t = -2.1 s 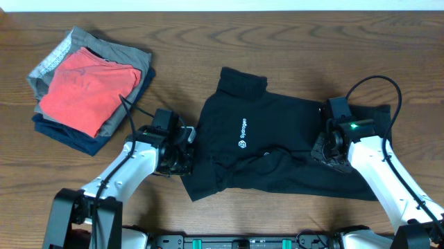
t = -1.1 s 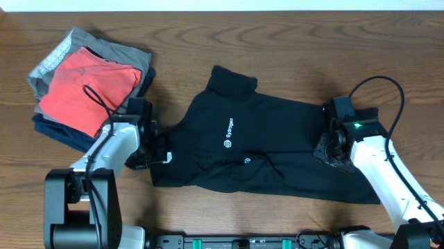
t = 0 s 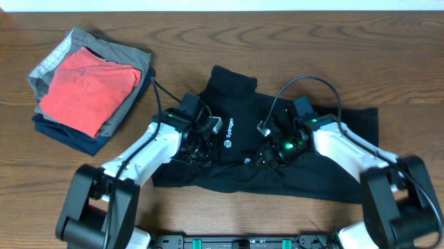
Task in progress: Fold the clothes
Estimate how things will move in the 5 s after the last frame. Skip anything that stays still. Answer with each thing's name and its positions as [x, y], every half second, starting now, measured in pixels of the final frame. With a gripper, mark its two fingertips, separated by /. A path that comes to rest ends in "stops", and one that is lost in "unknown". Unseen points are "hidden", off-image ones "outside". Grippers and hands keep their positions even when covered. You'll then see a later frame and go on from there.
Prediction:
black t-shirt: [268, 147] [268, 147] [271, 147] [271, 147] [271, 147] [271, 147] [271, 147] [271, 145] [271, 145] [272, 150] [272, 160]
robot's left gripper: [214, 160]/[219, 161] [214, 167]/[216, 168] [200, 161]/[204, 162] [186, 87]/[206, 90] [204, 72]/[222, 77] [219, 75]/[224, 76] [211, 75]/[212, 75] [214, 75]/[215, 75] [213, 82]/[214, 82] [209, 103]/[209, 103] [200, 129]/[201, 129]
robot's right gripper: [250, 166]/[256, 165] [257, 163]/[266, 164] [270, 154]/[289, 154] [284, 134]/[311, 135] [291, 136]/[320, 141] [294, 134]/[323, 141] [321, 108]/[350, 121] [354, 100]/[378, 117] [372, 111]/[373, 112] [376, 124]/[376, 124] [383, 142]/[383, 142]

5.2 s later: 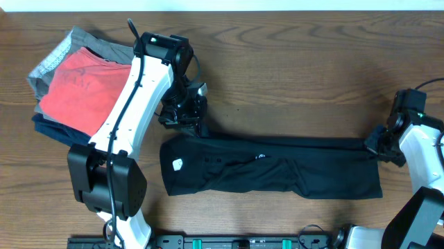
black t-shirt: [272, 165] [272, 166] [272, 167] [273, 168] [273, 167] [273, 167] [273, 167] [272, 167] [272, 167] [274, 166] [281, 164]
robot's left gripper: [198, 135]/[199, 135] [211, 155]/[211, 155] [212, 164]/[213, 164] [210, 181]/[210, 181] [202, 145]/[203, 145] [189, 156]/[190, 156] [185, 148]/[200, 150] [161, 147]/[189, 147] [159, 142]/[189, 141] stops
robot's right gripper: [380, 155]/[380, 155] [379, 161]/[379, 161] [379, 161]/[379, 161] [379, 161]/[379, 161] [379, 161]/[379, 161] [378, 160]/[379, 160] [377, 168]/[386, 173] [362, 160]/[386, 173] [357, 166]/[383, 178] [363, 172]/[366, 173] [387, 154]/[388, 154]

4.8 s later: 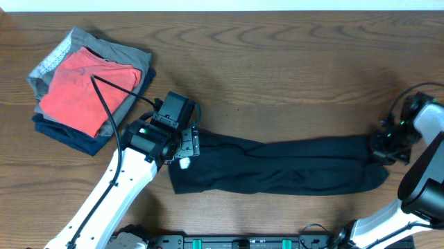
black t-shirt: [277, 165] [286, 163] [258, 163] [255, 165] stops
robot's left gripper: [161, 143]/[191, 141] [161, 143]/[191, 141] [156, 142]/[186, 139] [156, 142]/[186, 139] [156, 142]/[186, 139] [156, 142]/[186, 139] [155, 142]/[186, 139] [163, 148]/[198, 145] [180, 163]/[211, 164] [180, 166]/[210, 166] [178, 162]/[208, 163]
robot's right gripper: [374, 163]/[374, 163] [379, 148]/[379, 148] [317, 141]/[317, 141] [272, 157]/[287, 156] [271, 160]/[293, 159] [296, 150]/[316, 153] [244, 181]/[260, 177] [258, 160]/[277, 156] [290, 137]/[316, 138] stops

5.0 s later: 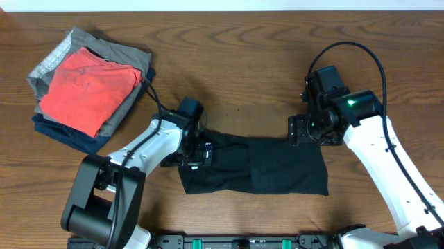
black t-shirt: [254, 165] [256, 165] [231, 163] [208, 152] [216, 152] [216, 152] [216, 152] [216, 152] [222, 150] [227, 148] [229, 147]
robot's left gripper: [178, 162]/[208, 163] [200, 163]/[201, 163] [161, 146]/[161, 146] [183, 133]/[184, 133] [222, 149]/[230, 150] [215, 130]/[226, 132] [171, 122]/[185, 119] [174, 138]/[188, 136] [176, 149]/[190, 146] [177, 133]/[191, 131] [193, 139]/[207, 138]
robot's right gripper: [290, 136]/[317, 137] [291, 137]/[317, 138] [310, 133]/[339, 136] [323, 138]/[353, 143] [323, 142]/[352, 146] [296, 132]/[322, 133] [249, 139]/[268, 133] [243, 142]/[243, 142] [263, 133]/[266, 133] [257, 141]/[274, 140] [245, 158]/[262, 155]

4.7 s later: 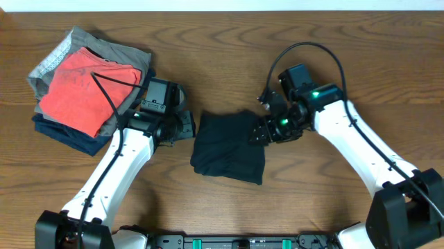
black t-shirt: [229, 147] [229, 147] [229, 148] [229, 151] [230, 153] [230, 153] [230, 153] [228, 155] [225, 160] [223, 165] [224, 168]
robot's left gripper: [181, 128]/[196, 126] [197, 144]/[211, 144] [198, 151]/[212, 150] [198, 153]/[212, 152] [194, 154]/[211, 153] [177, 110]/[208, 113] [194, 121]/[218, 123] [196, 148]/[202, 148] [182, 156]/[202, 152] [187, 118]/[211, 120] [217, 142]/[230, 140]
robot's right gripper: [249, 143]/[267, 140] [243, 163]/[259, 161] [254, 175]/[254, 175] [276, 166]/[276, 166] [274, 163]/[275, 163] [264, 153]/[267, 153] [259, 149]/[265, 148] [255, 147]/[260, 146] [259, 131]/[267, 129] [273, 142]/[279, 142] [273, 143]/[280, 143]

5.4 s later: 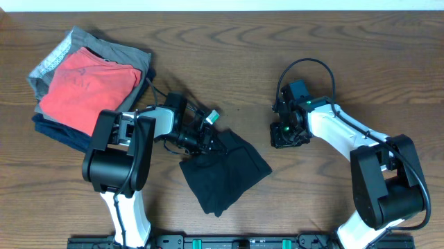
black t-shirt: [224, 171] [187, 99] [118, 54] [96, 66] [82, 80] stops
robot's left gripper: [224, 152]/[225, 152] [186, 76]/[188, 76] [111, 33]/[113, 32] [75, 48]/[77, 47] [23, 88]/[52, 67] [50, 40]/[86, 27] [163, 101]/[194, 101] [149, 164]/[184, 158] [141, 160]/[177, 155] [122, 154]/[161, 156] [125, 173]/[163, 173]
robot's right gripper: [273, 143]/[280, 143] [274, 143]/[281, 143] [275, 143]/[282, 143] [276, 143]/[283, 142] [276, 144]/[283, 143] [262, 131]/[290, 130] [274, 115]/[300, 124] [289, 172]/[321, 185] [294, 164]/[326, 170] [329, 154]/[366, 158] [330, 171]/[368, 177]

